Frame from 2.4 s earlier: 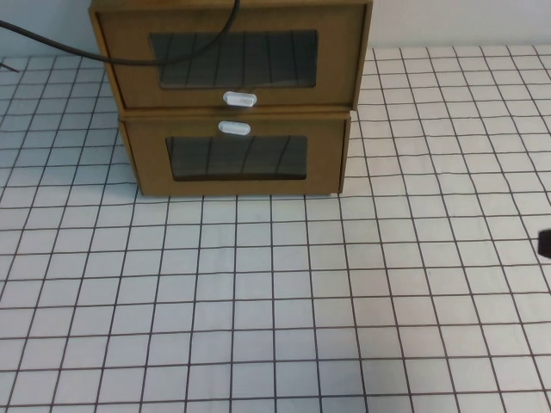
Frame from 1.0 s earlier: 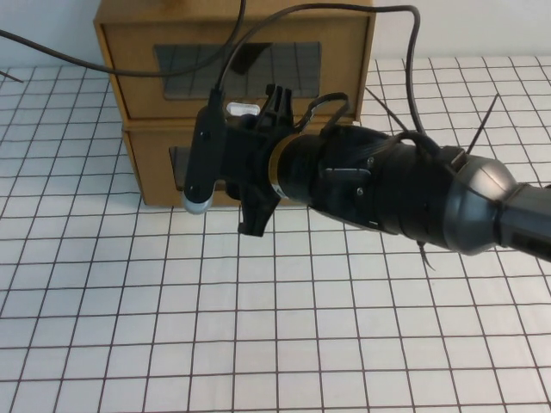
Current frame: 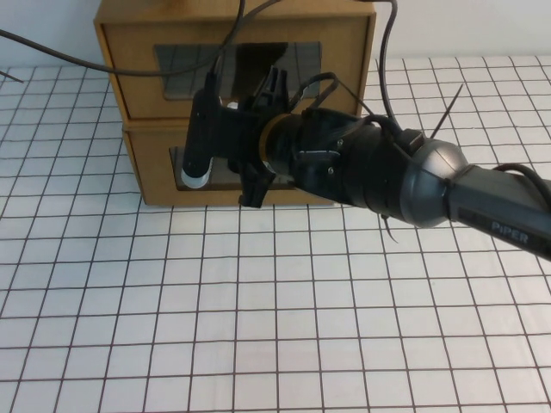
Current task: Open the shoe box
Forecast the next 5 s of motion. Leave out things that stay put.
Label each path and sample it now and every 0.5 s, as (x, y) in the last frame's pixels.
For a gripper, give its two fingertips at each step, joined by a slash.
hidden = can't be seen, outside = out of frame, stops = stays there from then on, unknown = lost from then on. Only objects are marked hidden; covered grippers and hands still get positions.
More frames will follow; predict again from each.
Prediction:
brown cardboard shoe box drawer: (236, 64) (236, 64) (236, 64) (236, 64) (236, 64) (236, 64) (235, 66) (232, 72) (233, 117) (233, 137) (232, 139)
right gripper: (244, 100)/(234, 142) (243, 97)/(236, 138) (244, 94)/(238, 132) (245, 96)/(240, 126) (244, 102)/(241, 121) (243, 105)/(242, 116) (242, 108)/(241, 117) (240, 117)/(239, 127) (245, 214)/(245, 224) (259, 252)/(256, 272) outside

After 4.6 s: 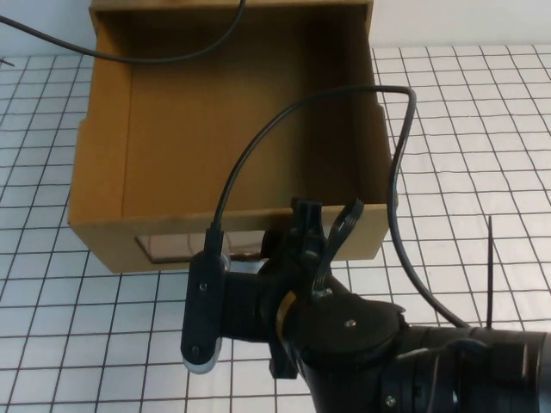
left gripper: outside outside outside outside outside (3, 342)/(16, 345) (6, 343)/(19, 347) (6, 343)/(19, 347) (5, 343)/(17, 347) (2, 343)/(8, 347) (0, 342)/(3, 347)

